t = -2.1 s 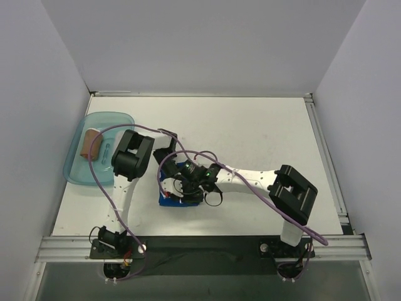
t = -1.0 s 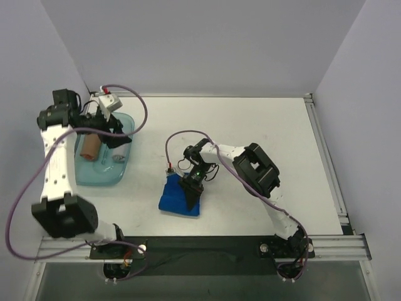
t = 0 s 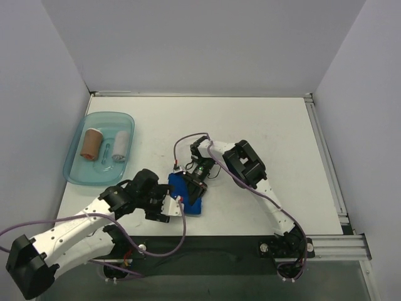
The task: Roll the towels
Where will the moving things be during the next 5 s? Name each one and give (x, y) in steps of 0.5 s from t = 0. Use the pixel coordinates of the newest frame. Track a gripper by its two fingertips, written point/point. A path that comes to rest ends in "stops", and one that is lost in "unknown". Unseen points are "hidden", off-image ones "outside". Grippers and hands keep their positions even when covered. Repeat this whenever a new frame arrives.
robot's left gripper: (169, 194)/(166, 213) (184, 197)/(180, 212) (180, 201)/(179, 208) (176, 200)/(175, 207) (180, 200)/(179, 206) (182, 196)/(183, 198) (182, 195)/(182, 196) (182, 195)/(182, 196) (180, 192)/(182, 193) (163, 152)/(167, 156) (141, 142)/(150, 153)
robot's right gripper: (191, 206)/(192, 206) (191, 205)/(192, 205) (190, 202)/(193, 203) (203, 181)/(207, 181) (227, 156)/(230, 155) (225, 178)/(228, 171) (197, 200)/(198, 185) (190, 201)/(190, 192) (189, 198)/(189, 196) (190, 201)/(190, 198) (191, 200)/(191, 199)

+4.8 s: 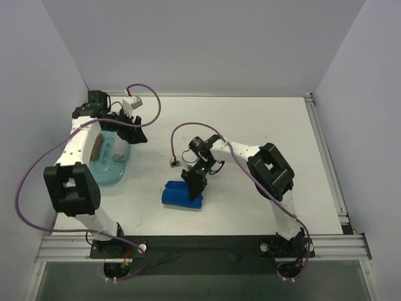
blue towel: (182, 195) (184, 196) (185, 196) (184, 194) (183, 191) (182, 187) (181, 183) stops
robot's left gripper: (141, 134)/(148, 141) (168, 179)/(169, 199) (183, 189)/(179, 208) (185, 194)/(182, 203) (186, 191)/(185, 199) (183, 184)/(184, 188) (181, 182)/(182, 183) (180, 181)/(181, 181) (176, 182)/(178, 181) (166, 161)/(172, 176) (181, 173)/(180, 191)
robot's right gripper: (191, 201)/(191, 199) (191, 200)/(192, 200) (191, 199)/(192, 200) (191, 196)/(192, 196) (196, 181)/(202, 181) (211, 175)/(216, 175) (200, 178)/(206, 177) (195, 181)/(198, 180) (196, 181)/(196, 181) (196, 182)/(197, 182) (196, 178)/(197, 178)

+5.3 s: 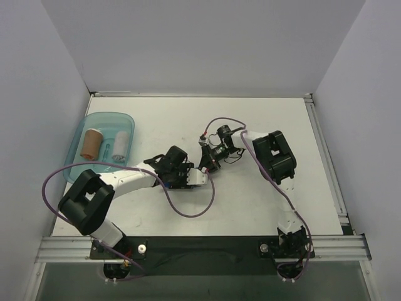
blue towel: (182, 179) (176, 173) (139, 155) (104, 138) (103, 142) stops
robot's left gripper: (183, 174)/(182, 184) (177, 169)/(179, 177) (124, 131)/(131, 135) (102, 139)/(109, 139) (100, 145)/(107, 144) (101, 144)/(109, 144) (100, 143)/(109, 144) (97, 142)/(111, 143) (97, 130)/(115, 132) (140, 119)/(157, 129) (145, 155)/(162, 164)
robot's right gripper: (197, 175)/(197, 175) (203, 162)/(208, 169) (214, 159)/(220, 165) (216, 163)/(222, 169) (216, 164)/(222, 170) (217, 165)/(223, 170) (218, 165)/(224, 171) (218, 166)/(224, 171) (218, 165)/(224, 170) (232, 154)/(241, 156) (250, 180)/(267, 179)

